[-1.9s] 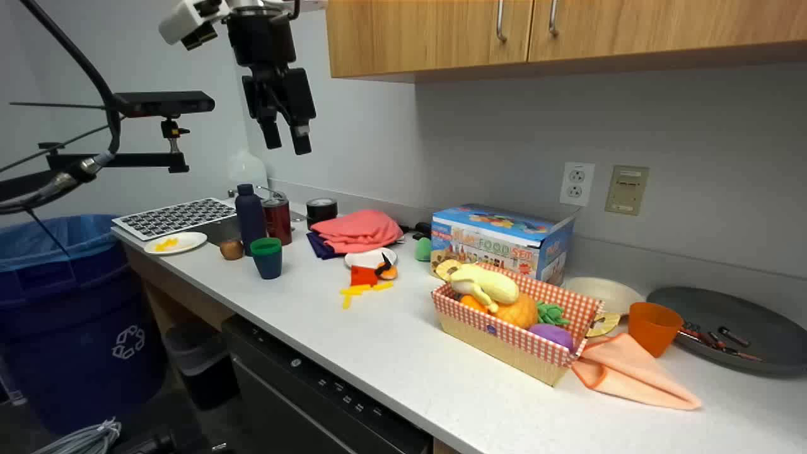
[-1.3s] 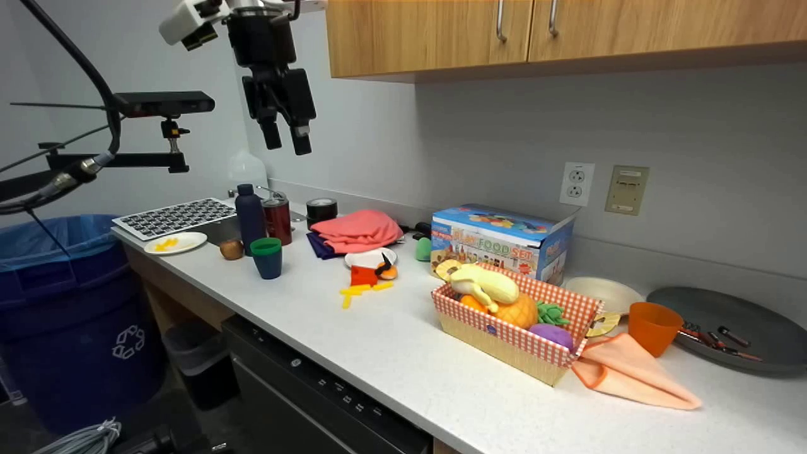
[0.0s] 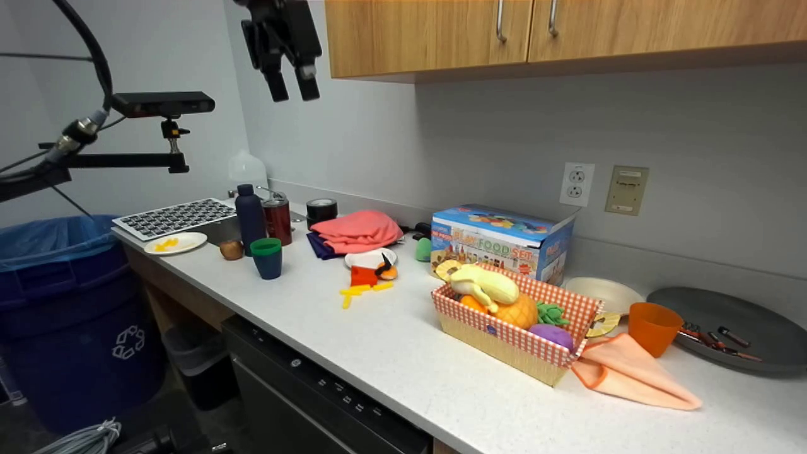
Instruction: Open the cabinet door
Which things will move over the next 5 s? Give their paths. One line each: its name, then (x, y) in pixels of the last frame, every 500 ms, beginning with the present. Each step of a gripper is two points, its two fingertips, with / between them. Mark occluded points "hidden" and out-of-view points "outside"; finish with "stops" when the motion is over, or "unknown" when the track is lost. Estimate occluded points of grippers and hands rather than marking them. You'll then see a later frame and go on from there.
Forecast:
gripper: (312, 100)/(284, 102) (312, 99)/(284, 102) (407, 19)/(379, 29) outside outside outside outside outside stops

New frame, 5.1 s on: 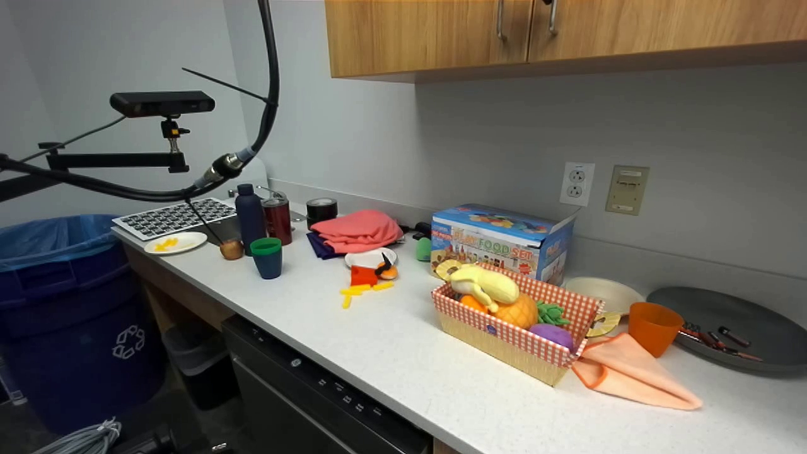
wooden cabinet door with metal handle: (662, 26) (660, 25) (655, 23) (654, 20) (657, 18) (659, 18) (663, 16) (667, 14) (674, 11) (685, 9) (696, 7)

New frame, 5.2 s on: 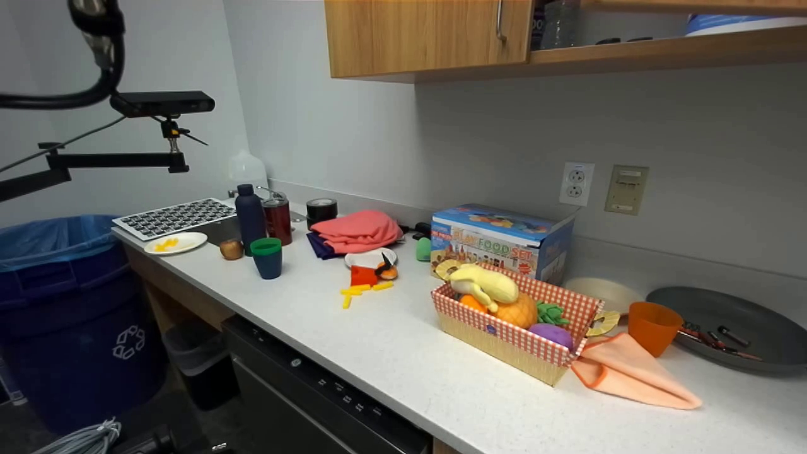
wooden cabinet door with metal handle: (700, 6) (687, 9) (675, 12) (663, 15) (663, 15) (663, 15) (663, 15) (663, 15) (663, 16) (662, 16) hidden
gripper: outside outside (687, 125)/(581, 154) (582, 210)/(499, 216) (501, 178)/(438, 171) (456, 122)/(395, 117) (466, 46)/(405, 49) (489, 23)/(427, 28) outside/(436, 7) outside outside

